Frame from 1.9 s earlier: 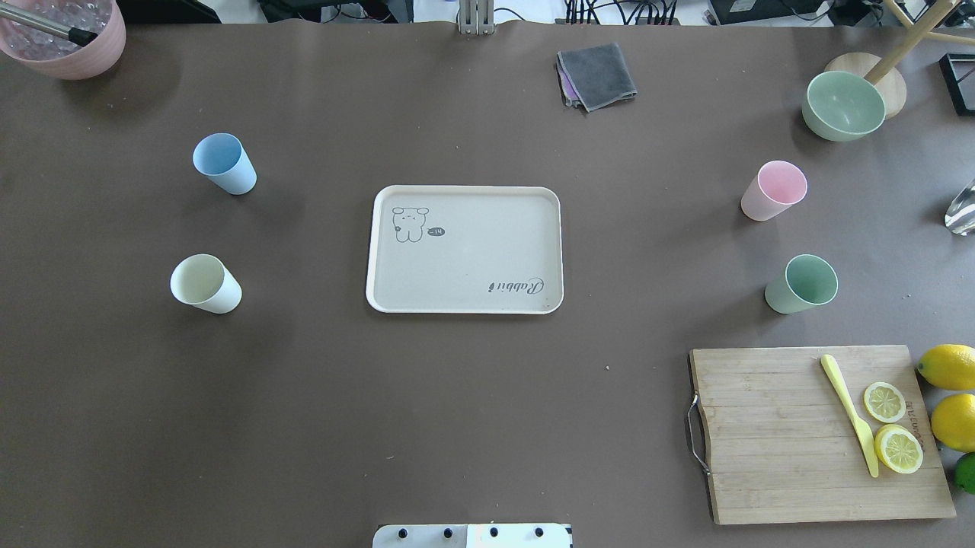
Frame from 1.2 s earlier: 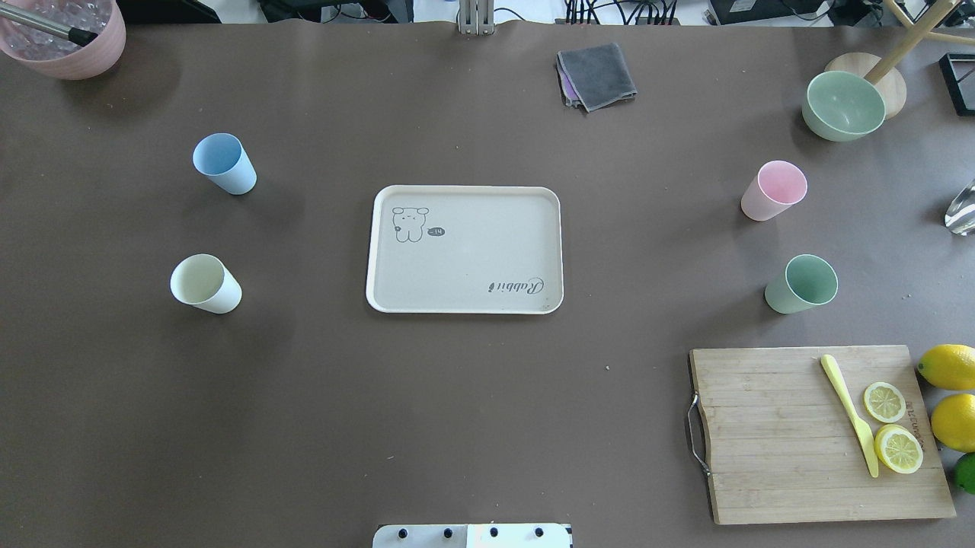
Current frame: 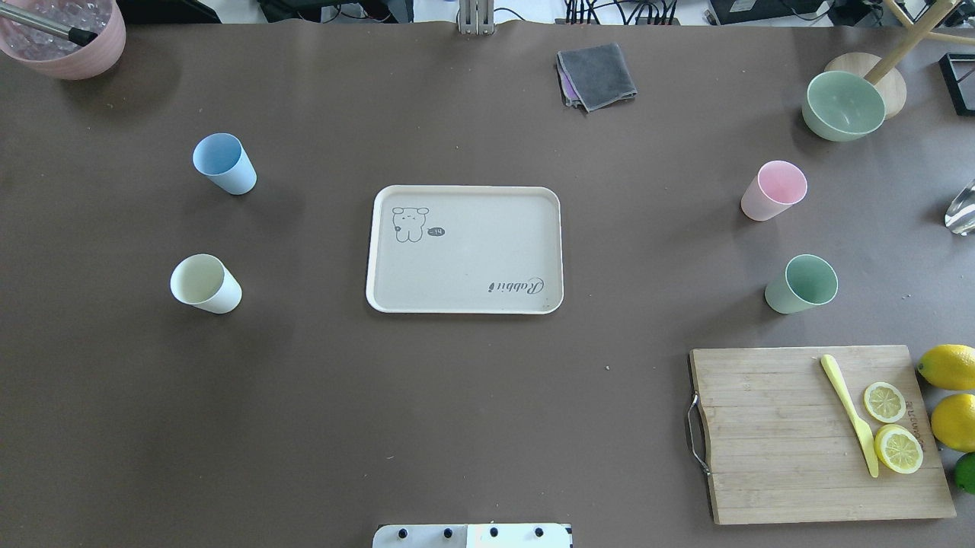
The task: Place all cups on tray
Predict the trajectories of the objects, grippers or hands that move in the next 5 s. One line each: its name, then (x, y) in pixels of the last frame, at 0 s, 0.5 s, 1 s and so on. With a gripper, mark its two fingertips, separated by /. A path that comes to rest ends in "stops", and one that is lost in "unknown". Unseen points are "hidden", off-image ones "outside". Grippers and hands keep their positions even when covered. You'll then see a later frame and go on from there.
blue cup: (224, 163) (224, 163) (224, 163) (224, 163) (224, 163) (224, 163) (225, 163) (237, 157) (303, 171) (370, 185) (408, 202)
robot's left gripper: outside outside outside (20, 125)/(77, 125) (119, 131)/(170, 131) (158, 140)/(208, 142) (186, 158)/(213, 160) (214, 153)/(215, 153) (273, 135)/(274, 135) (359, 176)/(361, 176) (386, 203)/(388, 202)
robot's right gripper: outside outside (853, 141)/(910, 134) (765, 156)/(821, 150) (757, 159)/(813, 153) stops

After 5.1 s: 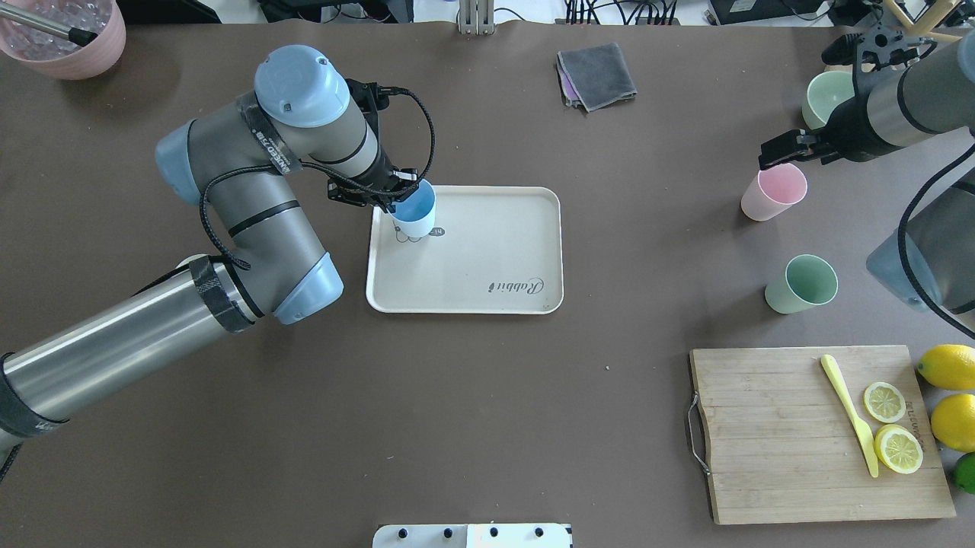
green cup: (801, 285) (801, 285) (801, 285) (801, 285) (798, 285) (785, 286) (712, 280) (614, 276) (516, 273) (507, 271) (507, 271)
robot's left gripper: (388, 205)/(390, 205) (353, 182)/(392, 178) (205, 129)/(269, 132) (164, 121)/(228, 128) (162, 122)/(227, 129) (164, 124)/(228, 130) (165, 125)/(230, 132) (168, 128)/(231, 135) (169, 130)/(233, 136) stops
robot's right gripper: (763, 164)/(819, 158) (765, 166)/(821, 161) (807, 226)/(865, 220) (820, 280)/(876, 271) (791, 291)/(839, 281) (801, 285)/(803, 285) (723, 265)/(725, 265) (588, 277)/(590, 277) (528, 278)/(530, 278) (522, 269)/(534, 270) (520, 226)/(576, 230)

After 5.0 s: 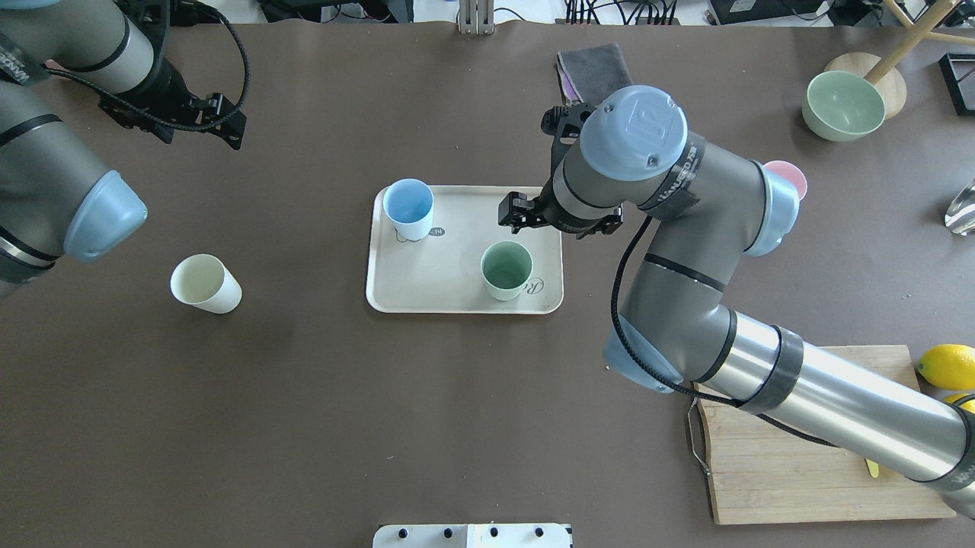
cream cup: (206, 283) (206, 283) (206, 285) (210, 298) (208, 291) (214, 280) (273, 250) (361, 230) (401, 251) (405, 260) (405, 260)
robot's left gripper: (171, 137)/(235, 143) (148, 193)/(213, 195) (145, 273)/(208, 276) (151, 291)/(208, 295) (163, 290)/(209, 295) (189, 287)/(202, 288) (253, 253)/(255, 253) (340, 236)/(342, 236) (384, 257)/(386, 257) (361, 252)/(403, 246) (215, 178)/(280, 175)
robot's right gripper: (520, 226)/(575, 231) (596, 168)/(657, 167) (670, 157)/(731, 152) (677, 156)/(738, 150) (678, 158)/(739, 152) (679, 158)/(740, 152) (698, 171)/(759, 163) (713, 179)/(774, 170) (718, 184)/(777, 173) (723, 185)/(782, 172) (745, 177)/(801, 165)

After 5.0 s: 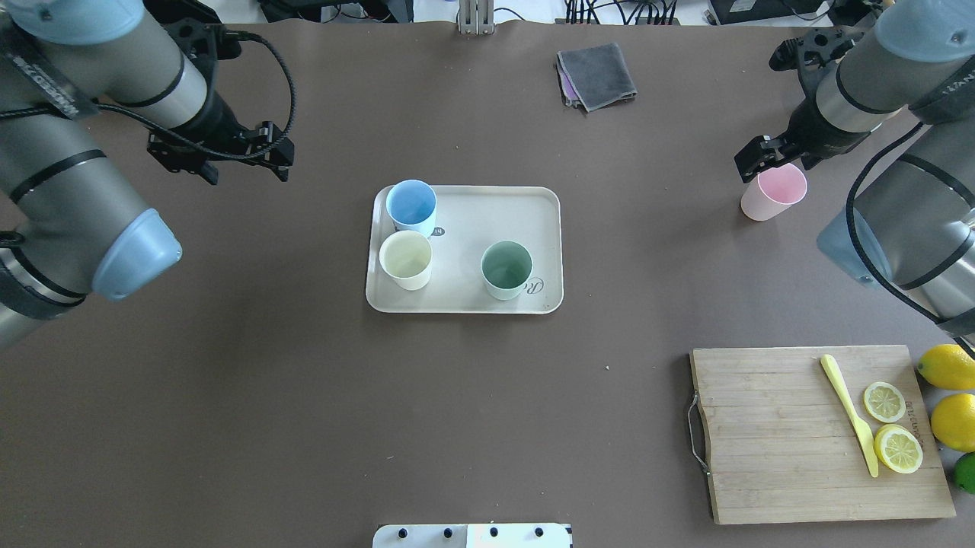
pink cup: (774, 190) (774, 190) (774, 190) (776, 190) (741, 183) (659, 182) (559, 202) (516, 218) stops
robot's left gripper: (217, 178)/(281, 176) (144, 170)/(210, 175) (144, 172)/(210, 177) (145, 173)/(211, 177) (145, 174)/(212, 178) (149, 176)/(215, 180) (152, 176)/(217, 181) (152, 177)/(218, 181) (152, 178)/(218, 182) (133, 180)/(200, 184) outside/(24, 182)
robot's right gripper: (745, 177)/(801, 165) (769, 171)/(815, 160) (785, 177)/(828, 168) (791, 189)/(804, 186) (773, 175)/(775, 175) (653, 179)/(655, 180) (550, 205)/(552, 205) (527, 213)/(535, 214) (510, 196)/(555, 202) (581, 158)/(642, 159) (772, 142)/(835, 131)

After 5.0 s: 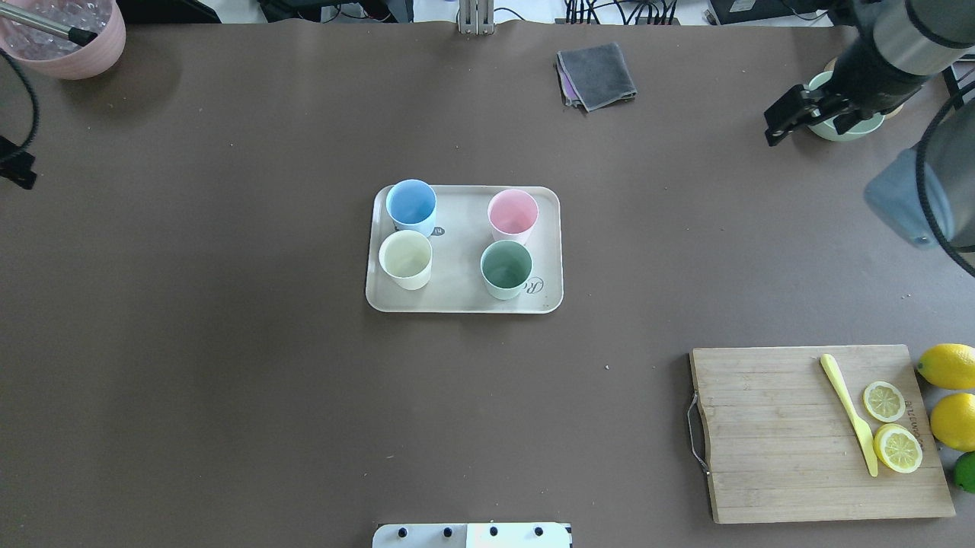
robot's left gripper: outside/(26, 182) outside outside outside outside outside outside outside stops
robot's right gripper: (770, 142)/(833, 131) (964, 184)/outside outside outside outside outside outside outside outside stops

